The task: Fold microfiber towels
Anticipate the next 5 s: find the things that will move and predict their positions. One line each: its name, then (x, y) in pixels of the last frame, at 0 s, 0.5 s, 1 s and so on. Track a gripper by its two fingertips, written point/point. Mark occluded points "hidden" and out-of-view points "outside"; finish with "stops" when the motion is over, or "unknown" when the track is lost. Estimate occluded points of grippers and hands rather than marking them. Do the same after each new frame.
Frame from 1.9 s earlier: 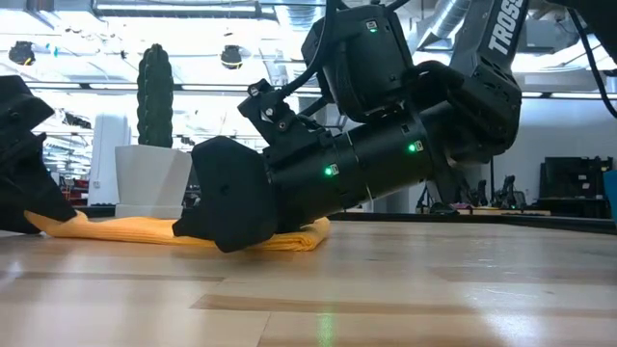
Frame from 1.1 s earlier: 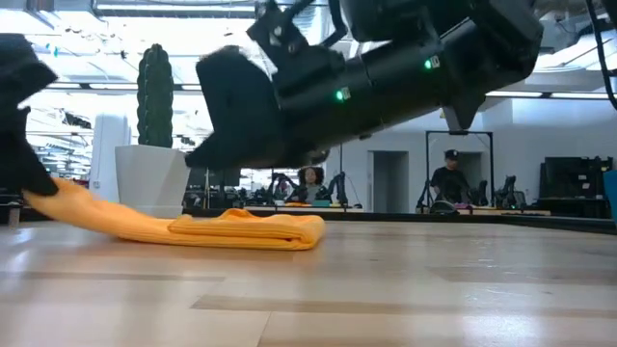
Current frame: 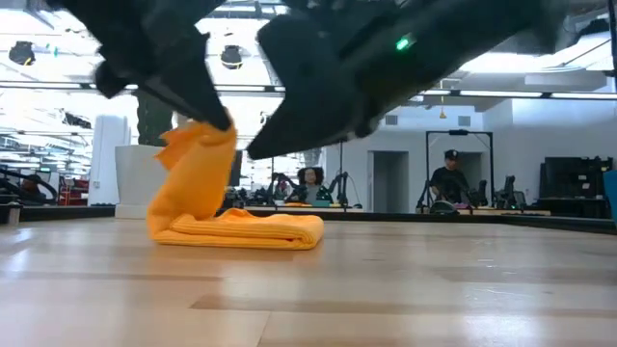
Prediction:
orange microfiber towel: (221, 205) (230, 216) (245, 216) (260, 216) (262, 217) (263, 217) (264, 218) (264, 218) (265, 219) (266, 222) (270, 226)
robot's left gripper: (218, 127)/(218, 127) (250, 176)/(250, 176) (274, 184)/(275, 184) (296, 177)/(298, 177) (310, 187)/(332, 181) (346, 188)/(376, 170) (291, 85)/(307, 50) (132, 192)/(143, 191) (176, 221)/(179, 220) (271, 163)/(273, 161) (259, 142)/(259, 142)
robot's right gripper: (242, 157)/(249, 156) (290, 186)/(296, 183) (309, 210)/(315, 206) (311, 222)/(316, 219) (327, 207)/(331, 204) (350, 176)/(355, 174) (350, 164)/(354, 161) (311, 152)/(316, 150) (313, 151)/(318, 149) (315, 150)/(319, 148) (268, 147)/(275, 146)

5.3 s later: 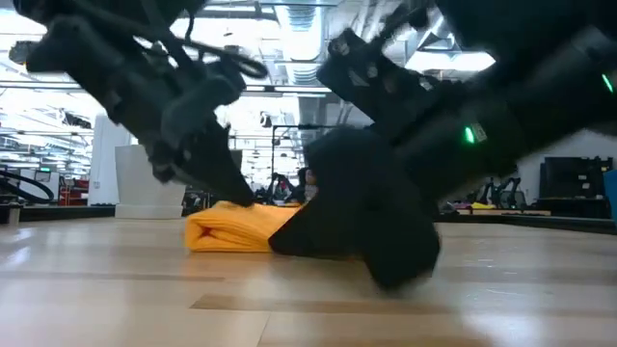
orange microfiber towel: (273, 227) (277, 227) (281, 227) (283, 226) (313, 218) (408, 182) (495, 146) (582, 109) hidden hidden hidden
robot's left gripper: (250, 202)/(250, 202) (257, 177)/(257, 177) (242, 71)/(242, 71) (227, 62)/(227, 62) (223, 60)/(223, 60) (220, 66)/(220, 66) (221, 65)/(221, 65) (225, 66)/(225, 66) stops
robot's right gripper: (266, 232)/(273, 228) (294, 151)/(301, 149) (305, 165)/(327, 173) (302, 229)/(330, 236) (329, 242)/(331, 242) (390, 112)/(391, 114) outside outside outside outside outside

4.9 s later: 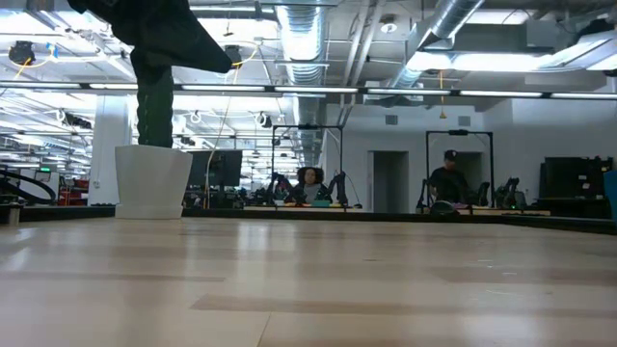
robot's left gripper: (229, 68)/(229, 68) (229, 69)/(229, 69) (223, 79)/(223, 79) (223, 79)/(223, 79) (220, 83)/(220, 83) (219, 84)/(219, 84) (216, 89)/(216, 89) (216, 89)/(216, 89) (216, 89)/(216, 89) (231, 44)/(231, 44) outside

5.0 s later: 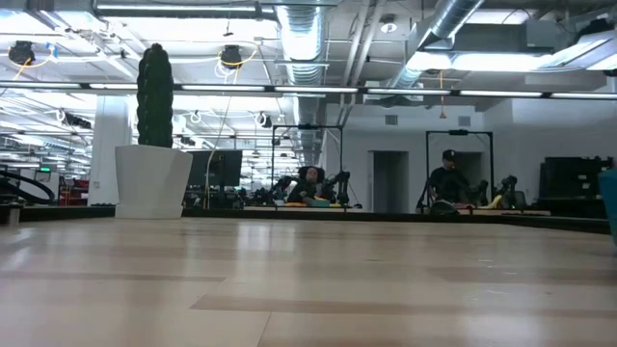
robot's left gripper: outside outside outside outside (142, 48)/(142, 48) (145, 50)/(145, 50) (175, 101)/(175, 101) (161, 82)/(161, 82) (156, 78)/(156, 78) stops
robot's right gripper: outside outside outside (455, 40)/(454, 43) (466, 84)/(466, 85) (466, 99)/(466, 100) (466, 101)/(466, 102) (467, 108)/(467, 110) stops

